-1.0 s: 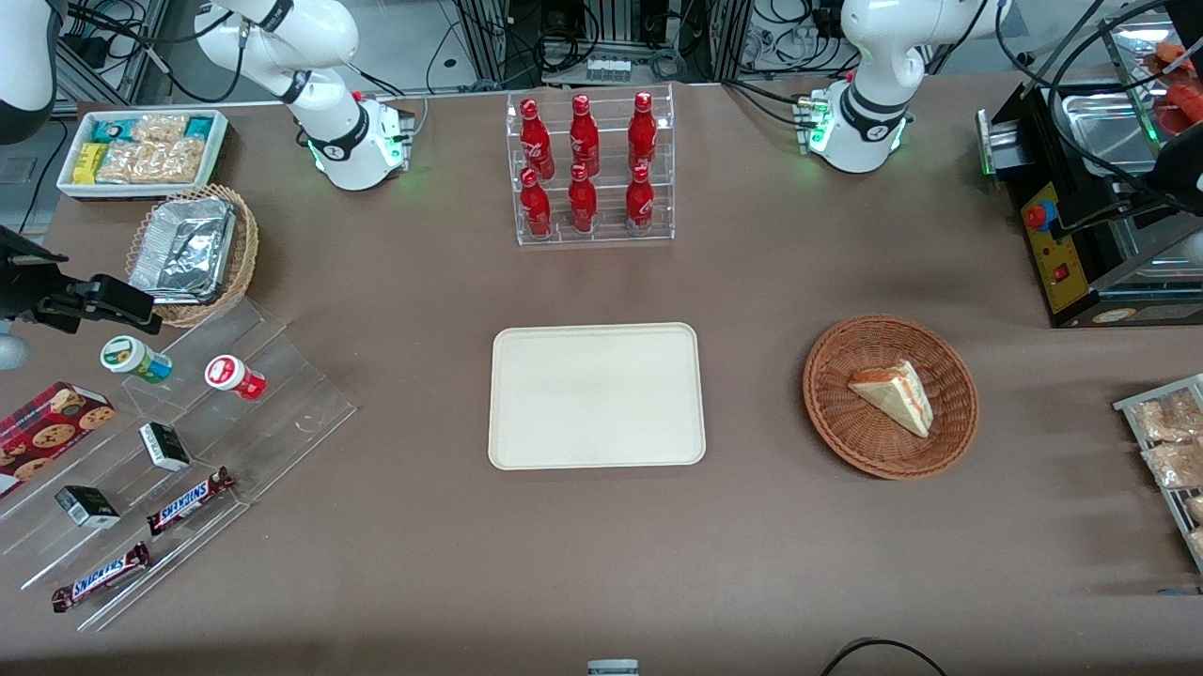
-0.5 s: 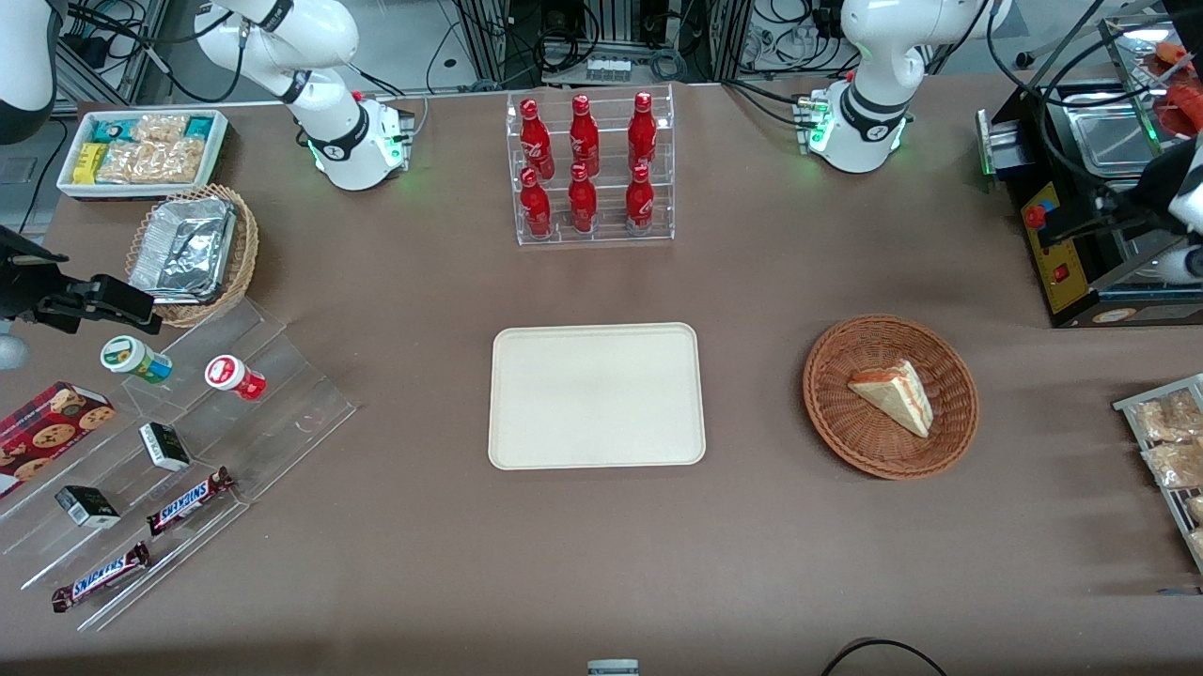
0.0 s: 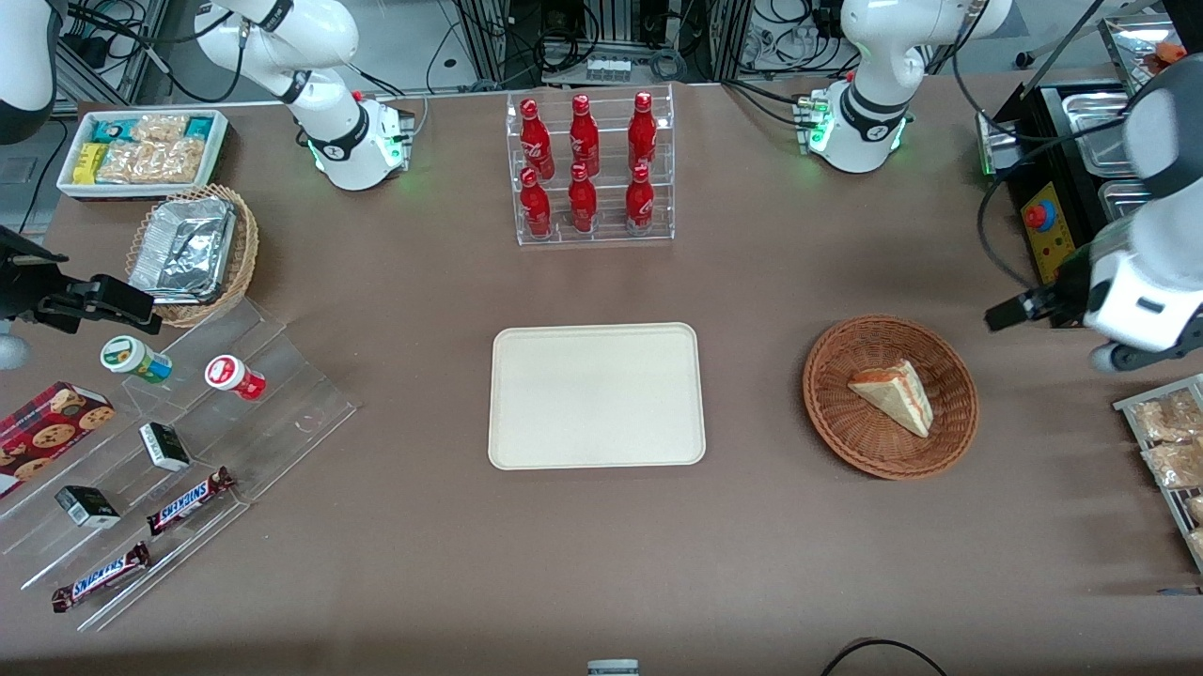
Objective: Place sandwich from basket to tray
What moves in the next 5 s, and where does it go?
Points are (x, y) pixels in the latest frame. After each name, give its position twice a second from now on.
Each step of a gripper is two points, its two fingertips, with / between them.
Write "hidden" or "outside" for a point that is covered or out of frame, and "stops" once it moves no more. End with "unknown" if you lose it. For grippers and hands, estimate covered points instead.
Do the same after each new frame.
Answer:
triangular sandwich: (897, 396) (897, 396) (897, 396) (897, 396) (897, 396) (897, 396) (903, 403) (855, 377) (749, 375) (635, 378) (590, 383)
gripper: (993, 324)/(1055, 300) (917, 368)/(957, 332) (903, 375)/(938, 338) (895, 393)/(927, 357) (887, 393)/(919, 358) (886, 394)/(909, 367) (898, 392)/(905, 384) (858, 358)/(865, 352) (699, 326)/(708, 323) (604, 344)/(612, 343) (587, 353)/(595, 353)

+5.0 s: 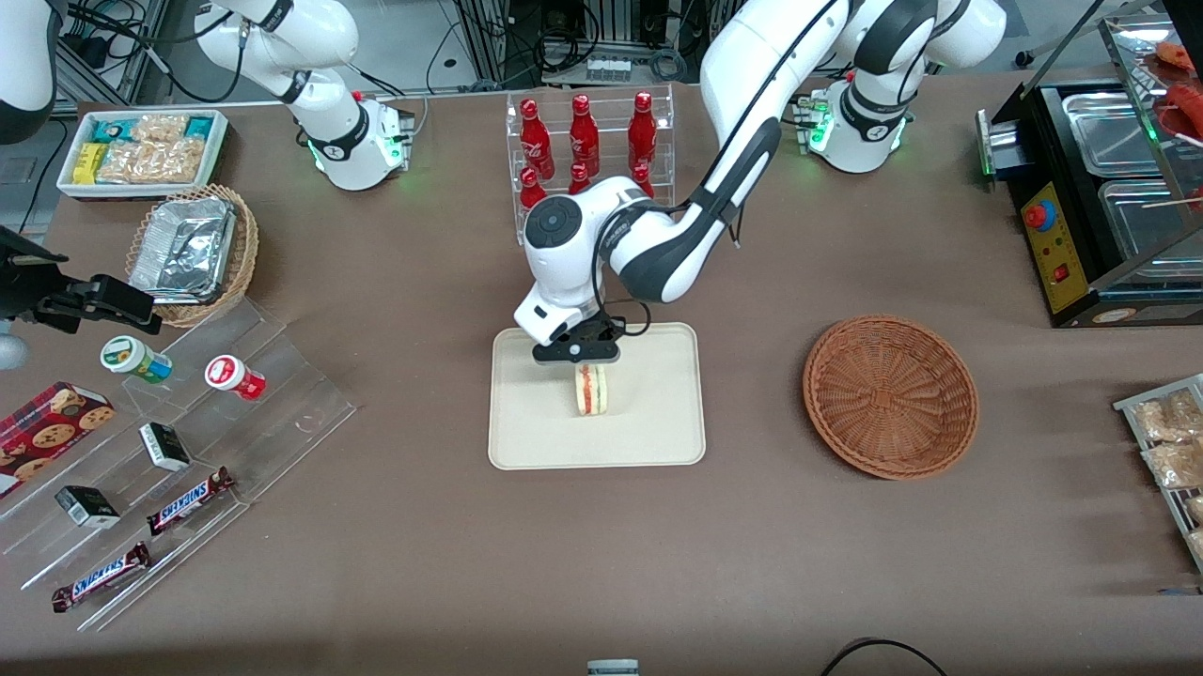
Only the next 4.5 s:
gripper: (587, 352)/(595, 352) (588, 363)/(596, 362) (568, 364)/(608, 363) (581, 347)/(639, 336) (662, 355)/(723, 328) (783, 352)/(844, 313) (888, 326)/(958, 293) (966, 304)/(1042, 276) (1005, 287)/(1079, 262) (1034, 240)/(1111, 227)

